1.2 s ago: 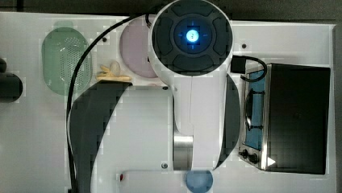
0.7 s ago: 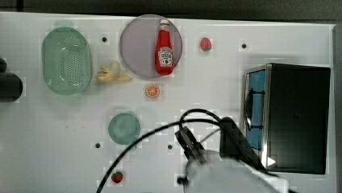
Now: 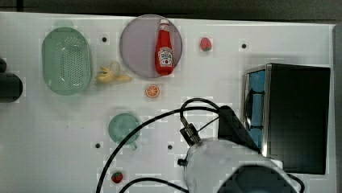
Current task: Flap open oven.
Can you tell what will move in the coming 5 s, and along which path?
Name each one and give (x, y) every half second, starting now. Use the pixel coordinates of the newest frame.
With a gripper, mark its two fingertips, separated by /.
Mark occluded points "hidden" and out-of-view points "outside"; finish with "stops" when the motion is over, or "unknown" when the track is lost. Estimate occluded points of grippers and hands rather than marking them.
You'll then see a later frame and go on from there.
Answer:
blue oven door with black handle: (255, 110) (255, 110) (255, 110) (255, 110) (255, 110) (255, 110) (247, 109) (235, 108) (229, 107) (225, 107) (225, 107)
gripper: (203, 155)/(196, 144) (226, 132)/(218, 125) (264, 115)/(255, 113) (272, 121)/(263, 120) (262, 120)/(254, 119) (264, 119)/(256, 119) (252, 114)/(244, 114) (225, 108)/(217, 108) (208, 114)/(202, 115) (207, 111)/(200, 111) (190, 96)/(182, 92)

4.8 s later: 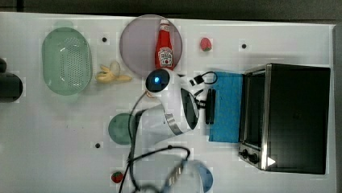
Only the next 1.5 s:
gripper: (198, 106)/(191, 104) (190, 78)/(182, 72) (210, 98)/(201, 87) (198, 98)/(190, 87)

